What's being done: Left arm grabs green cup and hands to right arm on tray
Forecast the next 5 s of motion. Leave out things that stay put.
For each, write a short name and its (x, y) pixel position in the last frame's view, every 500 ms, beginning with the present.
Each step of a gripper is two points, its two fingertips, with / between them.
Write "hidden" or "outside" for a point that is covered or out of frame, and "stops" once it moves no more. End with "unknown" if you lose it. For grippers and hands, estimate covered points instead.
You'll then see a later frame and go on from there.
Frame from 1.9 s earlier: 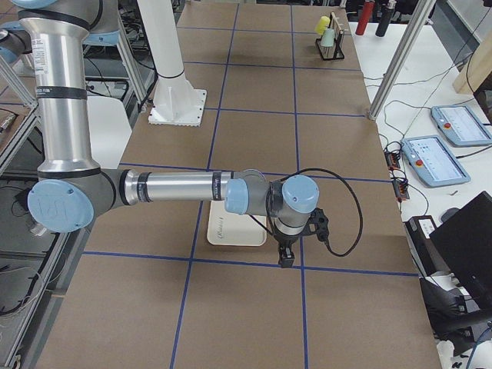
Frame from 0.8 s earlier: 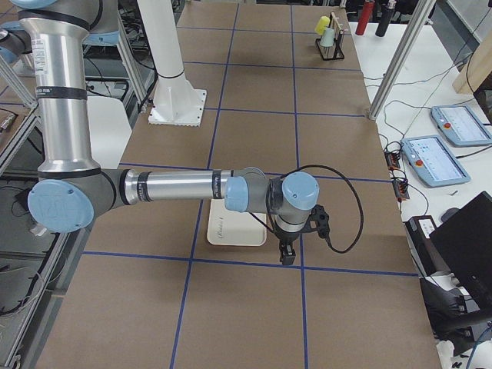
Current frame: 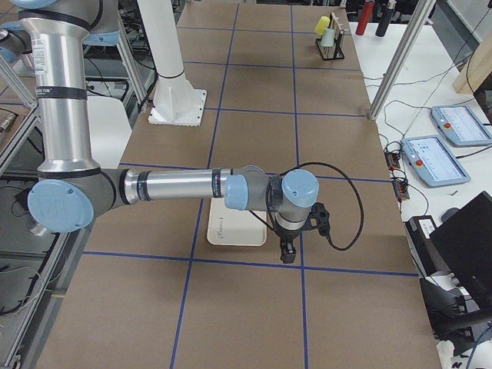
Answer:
robot's left gripper: outside (309, 2)/(312, 8) (312, 8)/(317, 14) (310, 17)/(317, 23) (314, 26)/(321, 32) (316, 29)/(323, 35) (318, 31)/(325, 37) (319, 30)/(326, 37) (323, 30)/(331, 37) stops

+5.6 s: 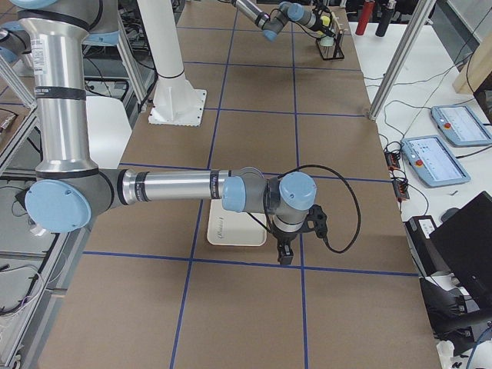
pale green cup: (327, 38) (327, 38) (328, 37) (329, 35) (330, 28) (329, 18) (328, 7) (326, 12) (323, 23) (312, 36) (301, 41)
robot's left gripper: (323, 31)/(331, 37) (323, 31)/(331, 38) (324, 32)/(331, 37) (327, 30)/(333, 35) (327, 25)/(333, 29) (324, 11)/(329, 16) outside/(331, 0) outside/(331, 1) (321, 16)/(327, 16) (309, 36)/(317, 33) (296, 48)/(307, 44)
robot's right gripper: (276, 232)/(281, 259) (276, 232)/(281, 259) (276, 232)/(281, 259) (275, 232)/(280, 259) (274, 233)/(279, 260) (273, 233)/(278, 260) (283, 217)/(289, 243) (312, 194)/(319, 219) (322, 151)/(324, 174) (310, 110)/(311, 132) (295, 80)/(295, 102)

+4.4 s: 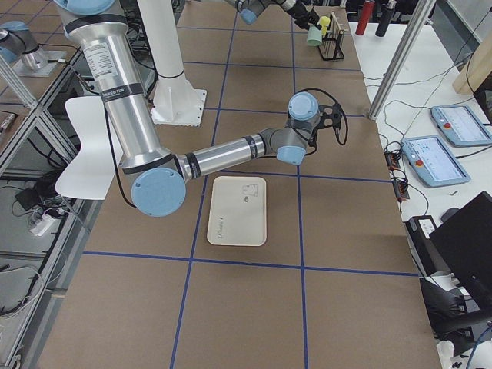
pale green cup: (314, 35) (304, 40) (293, 45) (285, 47) (281, 47) (280, 47) (278, 48) (276, 49) (274, 50) stops
robot's left gripper: (311, 33)/(319, 30) (300, 47)/(310, 43) (288, 49)/(299, 45) (277, 48)/(290, 46) (275, 47)/(288, 46) (272, 48)/(285, 47) (269, 49)/(283, 49) (269, 49)/(282, 49) (267, 49)/(280, 50) (264, 51)/(278, 51) (263, 51)/(277, 52)
robot's right gripper: (314, 118)/(314, 140) (299, 86)/(298, 108) (281, 65)/(281, 86) (275, 58)/(275, 78) (271, 57)/(272, 77) (271, 56)/(272, 76) (271, 54)/(272, 73) (268, 54)/(269, 73) (269, 55)/(269, 72) stops

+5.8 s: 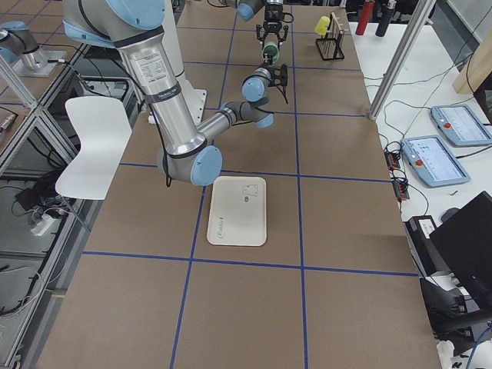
robot's left gripper: (263, 51)/(276, 52) (263, 51)/(276, 52) (263, 52)/(276, 53) (263, 52)/(276, 52) (262, 51)/(276, 52) (260, 50)/(278, 50) (260, 50)/(278, 50) (262, 50)/(279, 49) (269, 47)/(284, 45) (285, 40)/(297, 36) (296, 29)/(304, 26)
robot's right gripper: (273, 55)/(273, 69) (273, 55)/(273, 67) (273, 57)/(273, 65) (272, 58)/(272, 63) (272, 60)/(272, 62) (272, 62)/(272, 63) (284, 77)/(284, 78) (301, 103)/(301, 104) (313, 124)/(313, 125) (315, 147)/(315, 148) (309, 179)/(309, 180)

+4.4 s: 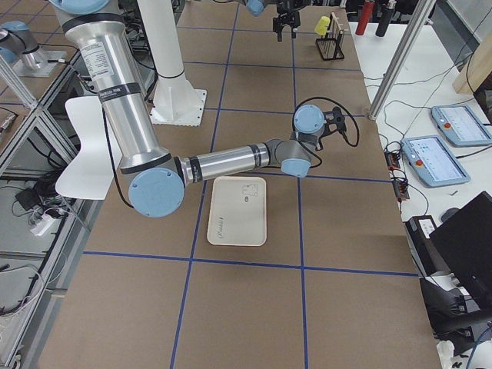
pale green cup: hidden hidden hidden (264, 195) (254, 200) (245, 206) (243, 207) (243, 207) (243, 207) (243, 207) hidden
robot's left gripper: (282, 41)/(294, 37) (294, 31)/(303, 29) (295, 18)/(301, 19) (289, 14)/(295, 16) (287, 14)/(293, 16) (286, 13)/(291, 16) (284, 13)/(290, 15) (284, 12)/(289, 15) (284, 6)/(286, 11) outside/(280, 3) outside
robot's right gripper: (315, 141)/(316, 142) (312, 172)/(312, 173) (295, 195)/(295, 196) (268, 197)/(268, 198) (255, 208)/(256, 209) (249, 210)/(249, 211) (244, 199)/(248, 211) (243, 187)/(249, 208) (252, 189)/(260, 210) (261, 204)/(272, 227) (261, 220)/(271, 246)

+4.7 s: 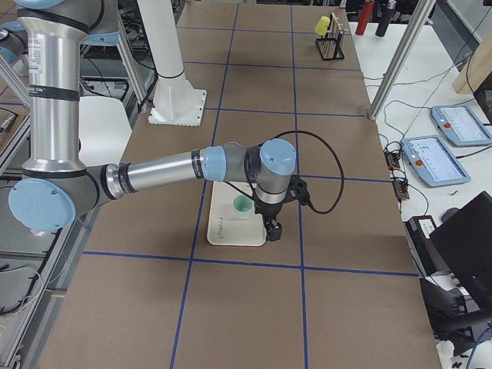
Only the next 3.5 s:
robot's left gripper: outside/(277, 2) outside outside/(269, 2) outside/(261, 0) outside outside stops
robot's right gripper: (259, 213)/(269, 237) (262, 223)/(271, 250) (255, 242)/(260, 272) (255, 247)/(258, 276) (260, 242)/(263, 270) (262, 239)/(266, 268) stops

